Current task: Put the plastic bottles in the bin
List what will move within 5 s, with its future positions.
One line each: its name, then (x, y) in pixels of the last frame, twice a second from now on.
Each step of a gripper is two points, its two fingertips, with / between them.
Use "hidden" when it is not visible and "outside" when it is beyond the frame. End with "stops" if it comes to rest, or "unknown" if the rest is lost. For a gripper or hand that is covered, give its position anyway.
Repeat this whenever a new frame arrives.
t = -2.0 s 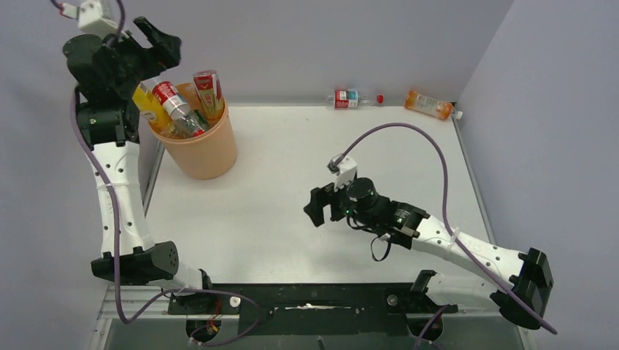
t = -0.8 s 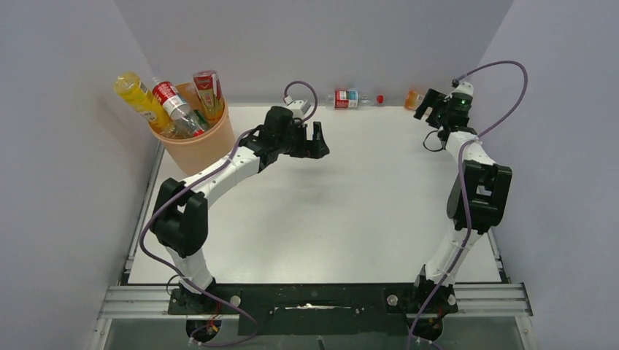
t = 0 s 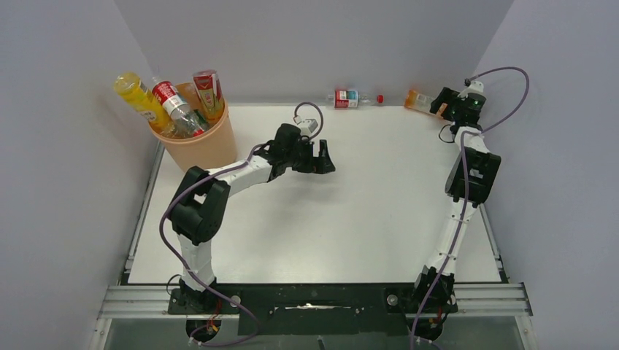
orange drink bottle with white cap: (430, 104) (427, 105) (427, 104) (418, 102) (410, 100) (406, 99) (406, 99) (400, 99) (363, 98) (358, 98) (353, 98)
clear water bottle with red cap: (352, 99) (352, 99) (352, 99) (351, 99) (350, 99) (350, 99) (350, 99) (345, 99) (307, 99) (300, 99) (295, 99)
robot's left gripper: (314, 166)/(334, 168) (317, 169)/(337, 171) (319, 177)/(339, 180) (319, 175)/(339, 179) (319, 176)/(338, 180) (318, 179)/(337, 183) (317, 179)/(337, 184) (317, 178)/(336, 182) (314, 179)/(334, 184) (284, 126)/(304, 123) (266, 113)/(284, 110)
robot's right gripper: (431, 104)/(453, 110) (406, 131)/(427, 136) (424, 85)/(448, 90) (427, 96)/(448, 102) (408, 94)/(426, 97) (388, 114)/(404, 117) (416, 92)/(433, 99) (403, 100)/(417, 106) (360, 111)/(374, 113) (390, 93)/(403, 97) (380, 97)/(389, 104)

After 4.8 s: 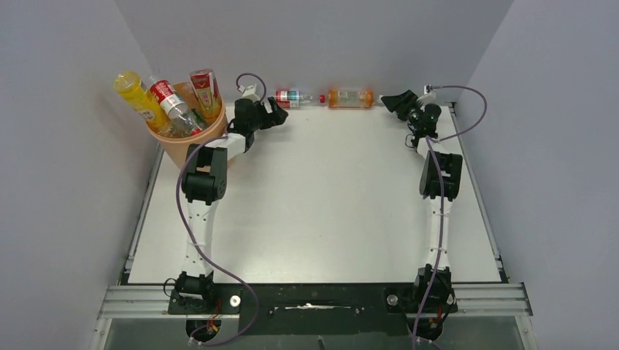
orange drink bottle with white cap: (354, 98) (351, 98) (345, 99) (327, 107) (319, 114) (326, 119) (317, 114) (311, 113) (318, 114) (320, 123) (324, 145)
clear water bottle with red cap: (295, 99) (294, 99) (292, 98) (295, 89) (307, 91) (331, 99) (354, 117) (362, 123) (350, 124) (346, 136) (343, 160)
robot's left gripper: (269, 118)/(287, 114) (266, 107)/(283, 104) (265, 105)/(282, 102) (272, 106)/(290, 106) (289, 122)/(306, 123) (302, 125)/(319, 129) (298, 95)/(315, 99) (299, 117)/(313, 115) (310, 121)/(324, 120) (314, 135)/(324, 134) (321, 157)/(334, 158)
robot's right gripper: (381, 99)/(391, 105) (376, 96)/(386, 103) (366, 98)/(375, 102) (352, 115)/(360, 116) (334, 131)/(343, 128) (348, 114)/(361, 112) (369, 111)/(381, 118) (367, 104)/(378, 111) (345, 116)/(356, 120) (337, 130)/(346, 132) (336, 154)/(345, 156)

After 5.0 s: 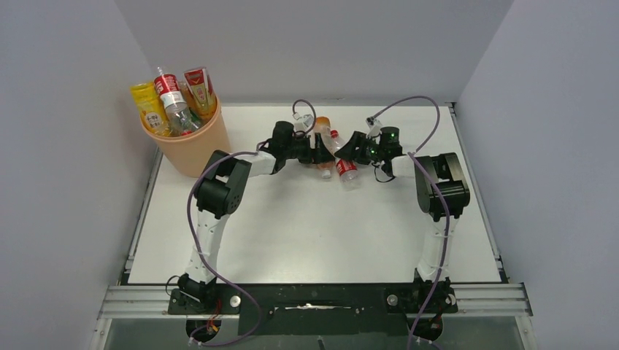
orange drink bottle with white cap: (324, 146) (323, 158) (329, 177) (333, 185) stops
clear water bottle with red cap: (343, 161) (342, 171) (348, 185) (353, 195) stops
robot's left gripper: (321, 158)/(335, 159) (320, 171)/(336, 172) (324, 188)/(340, 192) (322, 195)/(340, 198) (322, 199)/(341, 202) (322, 195)/(341, 198) (320, 195)/(339, 199) (319, 192)/(338, 195) stops
robot's right gripper: (336, 155)/(346, 157) (334, 165)/(344, 166) (338, 177)/(350, 179) (345, 190)/(361, 192) (347, 189)/(366, 190) (349, 188)/(370, 190) (354, 191)/(377, 193) (356, 194)/(379, 195) (356, 193)/(379, 194) (355, 203)/(377, 205) (354, 202)/(376, 204)

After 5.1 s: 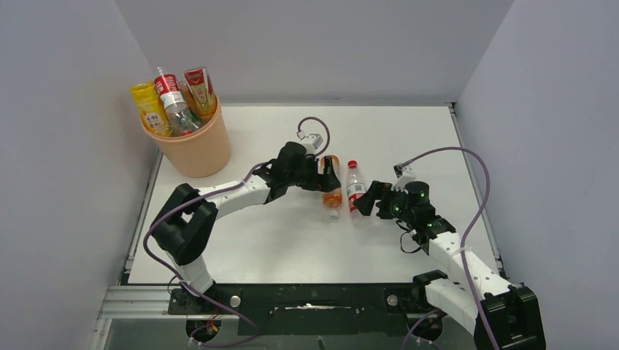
orange drink bottle with white cap: (332, 185) (332, 186) (331, 186) (327, 188) (323, 189) (319, 189) (317, 189) (315, 188) (281, 159) (222, 111) (186, 94)
robot's left gripper: (319, 181)/(340, 184) (320, 167)/(341, 167) (317, 167)/(338, 168) (318, 168)/(335, 169) (312, 167)/(330, 169) (308, 167)/(326, 169) (307, 166)/(325, 168) (306, 164)/(325, 166) (298, 141)/(318, 144) (182, 83)/(204, 77) (146, 67)/(172, 63)
robot's right gripper: (354, 202)/(376, 203) (355, 200)/(376, 201) (354, 203)/(376, 205) (354, 204)/(375, 206) (353, 205)/(374, 207) (352, 206)/(372, 208) (351, 207)/(371, 210) (348, 209)/(368, 211) (345, 211)/(365, 213) (341, 214)/(361, 215) (337, 219)/(358, 220)

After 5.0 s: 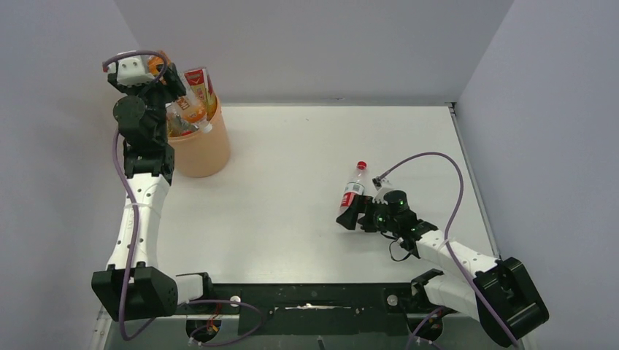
robot's left gripper: (144, 68)/(170, 63) (134, 64)/(161, 59) (156, 75)/(183, 72) (162, 82)/(187, 77) (162, 83)/(187, 77) (161, 84)/(187, 77) (161, 84)/(187, 78) (161, 85)/(187, 79) (161, 95)/(193, 89) (155, 94)/(187, 87) (165, 87)/(189, 82)

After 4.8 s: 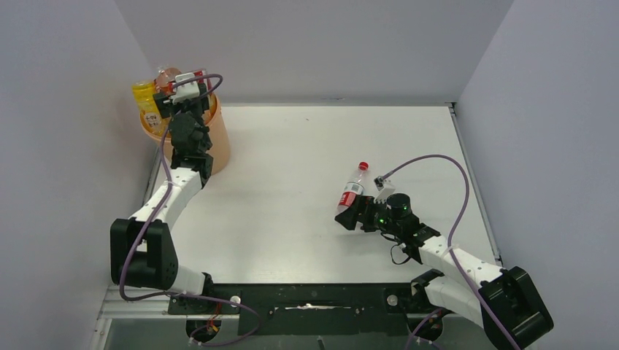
orange drink bottle with white cap: (180, 99) (184, 97) (185, 96) (189, 93) (191, 92) (191, 91) (193, 92) (195, 94) (197, 97) (191, 96) (185, 96)
peach round bin: (189, 135) (189, 135) (189, 135) (189, 135) (189, 135) (189, 135) (186, 136) (182, 137) (177, 138) stops
yellow bottle: (153, 110) (153, 110) (153, 110) (153, 110) (153, 110) (153, 110) (150, 111) (146, 111) (141, 112) stops
large clear bottle with red label: (173, 102) (171, 103) (170, 103) (169, 102) (168, 102) (168, 102) (165, 102) (162, 102) (158, 102) (150, 104) (141, 105)
red and gold labelled bottle: (201, 95) (201, 95) (201, 95) hidden hidden hidden hidden hidden (186, 101) hidden hidden
robot's left gripper: (163, 89)/(187, 84) (168, 85)/(192, 80) (168, 84)/(192, 80) (176, 80)/(197, 78) (178, 80)/(197, 77) (179, 79)/(198, 77) (180, 91)/(202, 89) (178, 99)/(204, 96) (172, 101)/(202, 97) (164, 101)/(194, 95) (160, 105)/(191, 97)

